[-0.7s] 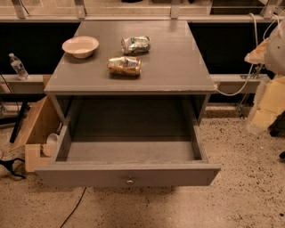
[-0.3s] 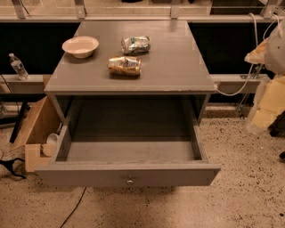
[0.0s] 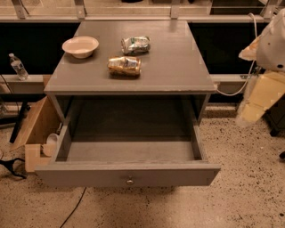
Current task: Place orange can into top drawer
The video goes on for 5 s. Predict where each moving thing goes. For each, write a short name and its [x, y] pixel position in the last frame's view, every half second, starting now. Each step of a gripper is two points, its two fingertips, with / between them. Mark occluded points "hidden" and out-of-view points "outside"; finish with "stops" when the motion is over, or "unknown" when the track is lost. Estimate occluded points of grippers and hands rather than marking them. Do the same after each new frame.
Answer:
orange can: [124, 66] [124, 66] [124, 66] [124, 66] [124, 66] [124, 66] [124, 66] [124, 66] [124, 66] [126, 65] [133, 64]
robot gripper with yellow fingers: [240, 123]/[240, 55] [227, 120]/[230, 56] [205, 108]/[214, 52] [178, 91]/[196, 47] [163, 85]/[183, 46] [153, 84]/[173, 46] [142, 82]/[159, 45] [129, 80]/[143, 45] [120, 80]/[130, 48] [118, 80]/[126, 50] [126, 75]/[133, 52]

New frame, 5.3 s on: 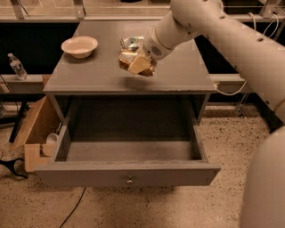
orange can: [137, 63] [146, 66] [145, 72] [145, 89] [144, 108] [143, 118] [141, 125] [139, 132] [140, 136] [146, 138] [151, 141]
robot gripper with yellow fingers: [131, 72]/[137, 53] [139, 75]/[146, 55] [138, 81]/[145, 61] [138, 98]/[145, 77] [137, 118]/[144, 97] [136, 127]/[144, 107] [134, 133]/[141, 115] [132, 139]/[139, 123] [133, 142]/[140, 127] [137, 144]/[146, 129] [140, 145]/[151, 132]

